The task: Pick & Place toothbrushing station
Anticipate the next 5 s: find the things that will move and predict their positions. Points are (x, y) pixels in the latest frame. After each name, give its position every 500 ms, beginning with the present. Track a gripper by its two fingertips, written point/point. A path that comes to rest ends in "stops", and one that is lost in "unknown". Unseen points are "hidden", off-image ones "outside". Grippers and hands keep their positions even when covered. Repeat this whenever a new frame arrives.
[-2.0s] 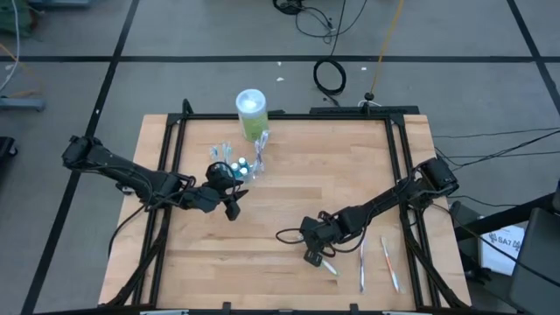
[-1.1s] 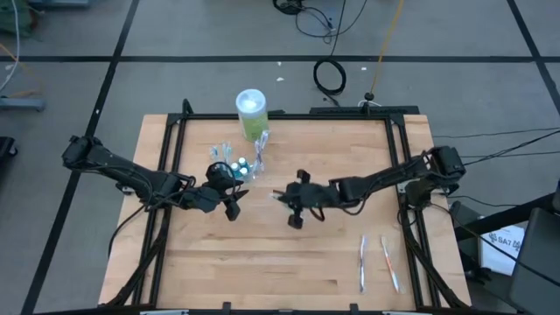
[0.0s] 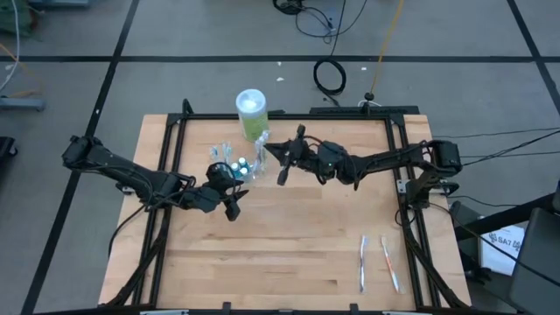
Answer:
robot's left gripper: (244, 182)/(249, 190) (248, 183)/(252, 192) (248, 183)/(252, 192) (248, 183)/(252, 192) (248, 183)/(252, 192) (248, 183)/(252, 192) (248, 183)/(252, 192) (248, 183)/(252, 192) (249, 179)/(253, 188) (253, 159)/(258, 167) (253, 143)/(259, 151)
robot's right gripper: (265, 144)/(265, 144) (259, 142)/(259, 142) (260, 144)/(260, 144) (261, 153)/(261, 153) (260, 157)/(262, 153) (259, 162)/(264, 154) (279, 179)/(282, 171) (303, 212)/(306, 204) (319, 249)/(322, 240) (344, 258)/(351, 252) (357, 266)/(366, 263)

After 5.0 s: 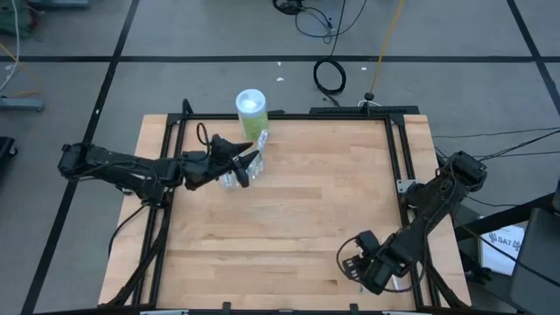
purple and white toothbrush: (362, 263) (362, 263) (362, 263) (361, 263) (347, 261) (318, 253) (300, 227) (289, 194) (283, 184) (281, 182) (274, 179)
robot's left gripper: (253, 143)/(259, 151) (252, 135)/(258, 141) (252, 135)/(258, 142) (252, 138)/(258, 144) (258, 148)/(263, 155) (259, 159)/(263, 167) (263, 181)/(264, 190) (265, 181)/(266, 191) (277, 181)/(278, 191) (278, 174)/(279, 184) (278, 171)/(280, 181)
robot's right gripper: (357, 266)/(366, 263) (358, 265)/(366, 262) (358, 262)/(364, 259) (361, 260)/(361, 260) (347, 262)/(348, 261) (314, 258)/(314, 257) (301, 232)/(300, 231) (284, 190)/(284, 189) (281, 186)/(281, 185) (280, 182)/(279, 181) (271, 182)/(272, 181)

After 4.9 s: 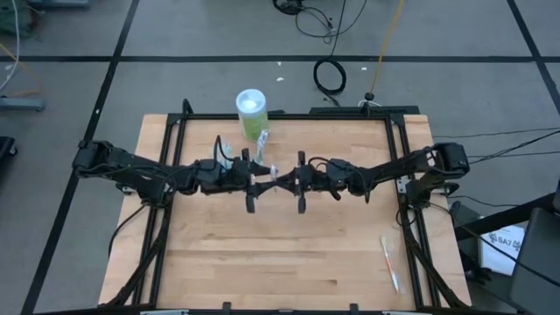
purple and white toothbrush: (275, 179) (272, 179) (272, 179) (270, 176) (255, 167) (229, 158) (225, 158) stops
robot's left gripper: (278, 171)/(280, 181) (278, 173)/(279, 181) (278, 175)/(278, 177) (276, 171)/(277, 173) (260, 161)/(261, 162) (234, 153)/(235, 154) (229, 153)/(229, 154) (225, 155)/(225, 155) (229, 158)/(229, 158) (225, 161)/(228, 162) (224, 164)/(227, 165)

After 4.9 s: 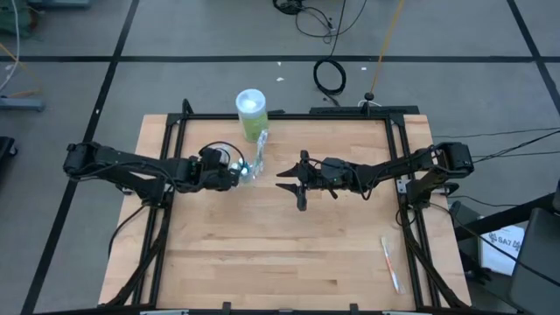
robot's left gripper: (224, 163)/(227, 164) (225, 167)/(227, 168) (226, 170)/(227, 170) (227, 173)/(228, 173) (225, 171)/(230, 174) (225, 174)/(231, 177) (226, 172)/(231, 176) (232, 172)/(237, 177) (232, 170)/(237, 175) (239, 161)/(244, 167) (240, 158)/(245, 163)
robot's right gripper: (276, 183)/(277, 175) (276, 183)/(277, 175) (276, 183)/(277, 175) (276, 183)/(277, 176) (277, 190)/(278, 179) (277, 191)/(278, 179) (278, 193)/(279, 182) (287, 232)/(287, 221) (340, 265)/(345, 257) (373, 262)/(382, 256) (382, 257)/(392, 252)

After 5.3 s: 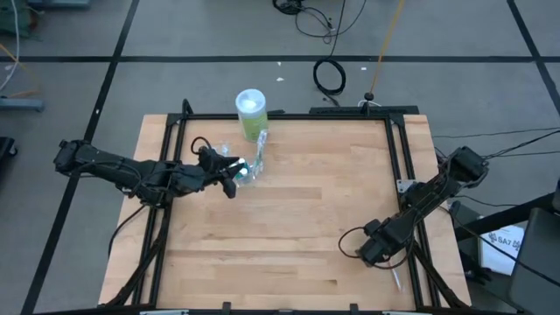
orange and white toothbrush: (390, 263) (388, 264) (365, 249) (341, 234) (315, 206) (292, 178) (283, 172) (281, 174) stops
robot's left gripper: (240, 158)/(245, 163) (240, 158)/(245, 163) (240, 158)/(245, 163) (240, 158)/(245, 163) (242, 161)/(246, 166) (242, 162)/(246, 167) (246, 171)/(249, 178) (267, 177)/(269, 185) (276, 179)/(277, 187) (277, 175)/(278, 183) (278, 175)/(278, 181)
robot's right gripper: (384, 254)/(393, 249) (384, 256)/(385, 255) (372, 258)/(373, 258) (340, 235)/(340, 235) (311, 206)/(311, 205) (291, 175)/(291, 174) (281, 171)/(281, 170) (281, 172)/(281, 171) (280, 177)/(280, 176) stops

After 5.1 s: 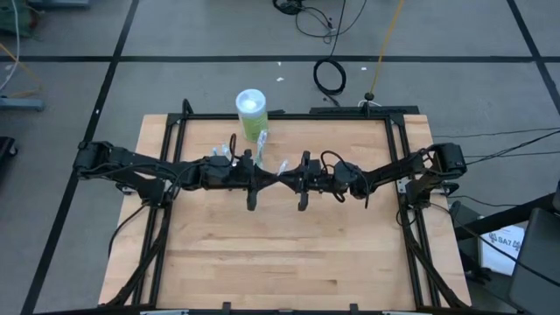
orange and white toothbrush: (277, 176) (267, 164) (257, 153) (249, 144) (251, 147) (253, 150) (255, 154) stops
robot's left gripper: (278, 176)/(278, 180) (278, 178)/(278, 178) (263, 155)/(263, 156) (250, 141)/(250, 141) (253, 142)/(253, 142) (254, 145)/(254, 145) (255, 150)/(256, 150) (257, 152)/(259, 153) (259, 153)/(260, 154) (254, 152)/(261, 157) (245, 151)/(249, 156)
robot's right gripper: (276, 175)/(276, 175) (276, 177)/(277, 172) (287, 170)/(291, 160) (288, 170)/(292, 160) (288, 171)/(292, 161) (288, 171)/(292, 161) (288, 171)/(292, 161) (288, 171)/(292, 161) (288, 171)/(292, 161) (289, 172)/(292, 162) (310, 175)/(312, 166)

